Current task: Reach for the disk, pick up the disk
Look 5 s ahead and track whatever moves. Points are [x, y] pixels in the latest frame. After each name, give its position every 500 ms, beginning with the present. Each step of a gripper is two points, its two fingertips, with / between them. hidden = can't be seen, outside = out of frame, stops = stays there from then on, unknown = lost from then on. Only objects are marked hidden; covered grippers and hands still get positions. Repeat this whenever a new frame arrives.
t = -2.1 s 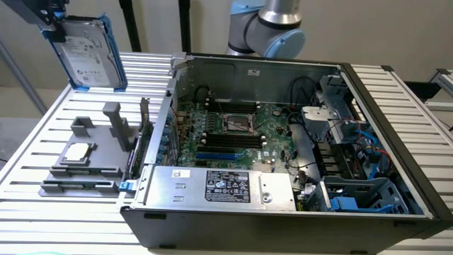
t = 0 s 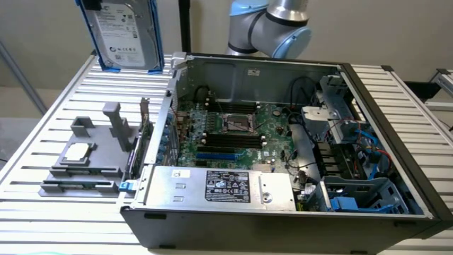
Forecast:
hard disk in blue caddy: [125, 33] [138, 34] [151, 36] [164, 38] [177, 39] [192, 42] [207, 45] [222, 48] [238, 51] [256, 54] [275, 56]
robot gripper: [93, 9]/[96, 6] [107, 12]/[110, 8] [121, 14]/[124, 10] [136, 16]/[138, 12] [150, 19]/[151, 14] [166, 22]/[168, 17] [183, 25]/[184, 20] [200, 29]/[201, 24] [217, 33]/[218, 27] [236, 37]/[236, 31] [254, 41]/[253, 35]

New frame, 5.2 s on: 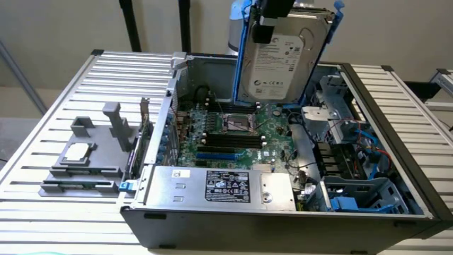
hard disk in blue caddy: [282, 57] [300, 62] [318, 67] [335, 72] [354, 79] [370, 86] [383, 94] [397, 103] [407, 114] [415, 126] [421, 136]
robot gripper: [261, 43]/[260, 36] [281, 48]/[279, 41] [300, 52]/[298, 46] [319, 57]/[317, 51] [338, 63]/[335, 56] [357, 70]/[353, 63] [374, 78]/[370, 70] [392, 87]/[387, 79] [406, 99]/[401, 91] [416, 113]/[411, 104] [423, 124]/[418, 115]

